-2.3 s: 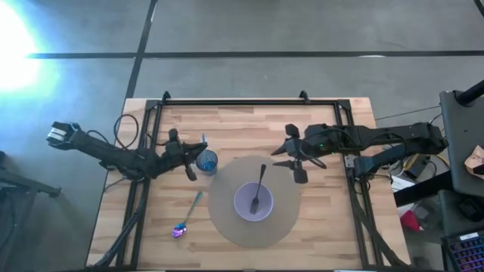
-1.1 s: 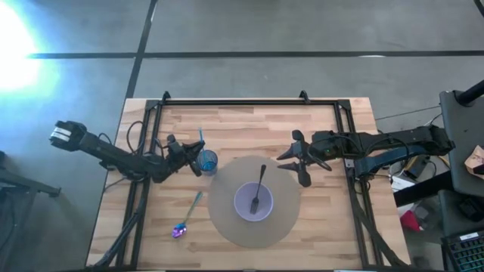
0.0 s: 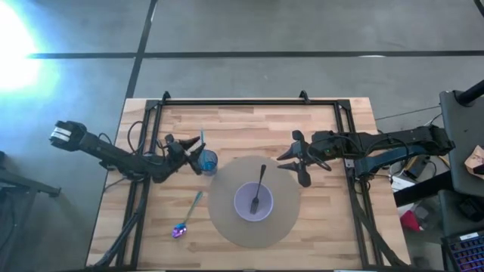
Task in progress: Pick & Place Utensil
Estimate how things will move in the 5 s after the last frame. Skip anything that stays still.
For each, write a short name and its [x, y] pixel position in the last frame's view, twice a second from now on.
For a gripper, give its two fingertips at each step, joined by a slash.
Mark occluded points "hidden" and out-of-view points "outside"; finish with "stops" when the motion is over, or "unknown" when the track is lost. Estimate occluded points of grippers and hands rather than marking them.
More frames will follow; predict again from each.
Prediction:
blue straw: [203, 147] [209, 146] [214, 144] stops
robot's left gripper: [200, 138]/[205, 143] [199, 135]/[206, 142] [197, 133]/[203, 139] [203, 131]/[209, 139] [206, 151]/[210, 160] [203, 165]/[208, 173] [195, 190]/[201, 197] [185, 206]/[192, 212] [184, 211]/[191, 216] [185, 213]/[191, 218] [186, 215]/[191, 218]
robot's right gripper: [278, 166]/[277, 161] [278, 166]/[277, 161] [279, 172]/[278, 166] [279, 172]/[278, 166] [280, 172]/[280, 168] stops

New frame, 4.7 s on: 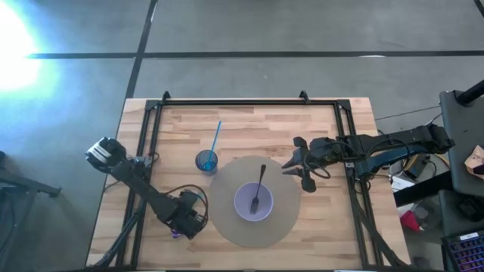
iridescent spoon: [187, 216] [187, 216] [186, 216] [185, 216] [195, 209] [211, 195] [225, 186] [234, 178] [238, 171] stops
robot's left gripper: [186, 213]/[191, 217] [186, 215]/[191, 218] [187, 217]/[188, 217] [188, 216]/[188, 216] [197, 214]/[197, 214] [212, 196]/[212, 196] [229, 183]/[229, 183] [239, 177]/[239, 177] [243, 168]/[243, 168] stops
robot's right gripper: [283, 173]/[282, 169] [282, 173]/[282, 169] [283, 173]/[282, 169] [282, 173]/[282, 169] [283, 174]/[282, 170] [284, 179]/[283, 176] [282, 185]/[281, 181] [282, 197]/[281, 193] [278, 196]/[277, 192] [261, 177]/[262, 173] [253, 169]/[258, 160]

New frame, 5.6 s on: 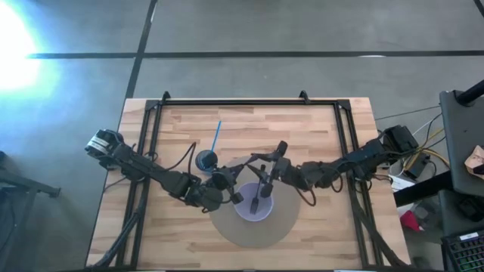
iridescent spoon: [239, 168] [242, 167] [245, 165] [248, 164] [263, 166] [274, 172] [278, 179] [273, 184] [269, 189] [267, 191] [266, 192]
robot's right gripper: [248, 163]/[252, 154] [249, 158]/[250, 157] [249, 160]/[249, 160] [252, 161]/[252, 160] [267, 162]/[267, 162] [282, 163]/[282, 163] [285, 165]/[285, 165] [282, 167]/[282, 167] [273, 176]/[273, 175] stops

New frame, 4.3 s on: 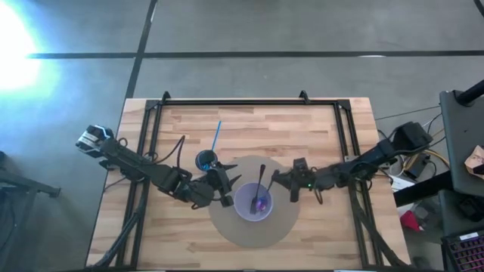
robot's left gripper: [237, 165]/[240, 174] [237, 165]/[240, 174] [237, 165]/[240, 174] [237, 165]/[240, 174] [237, 165]/[240, 174] [239, 171]/[242, 180] [226, 161]/[227, 171] [209, 160]/[209, 165] [194, 163]/[194, 163] [190, 169]/[190, 169] [189, 170]/[189, 170]
robot's right gripper: [272, 177]/[272, 177] [270, 178]/[270, 178] [271, 180]/[271, 179] [271, 180]/[272, 177] [274, 179]/[276, 175] [280, 174]/[281, 170] [290, 167]/[290, 162] [303, 151]/[303, 148] [306, 147]/[306, 147] [310, 151]/[310, 151] [307, 159]/[307, 159]

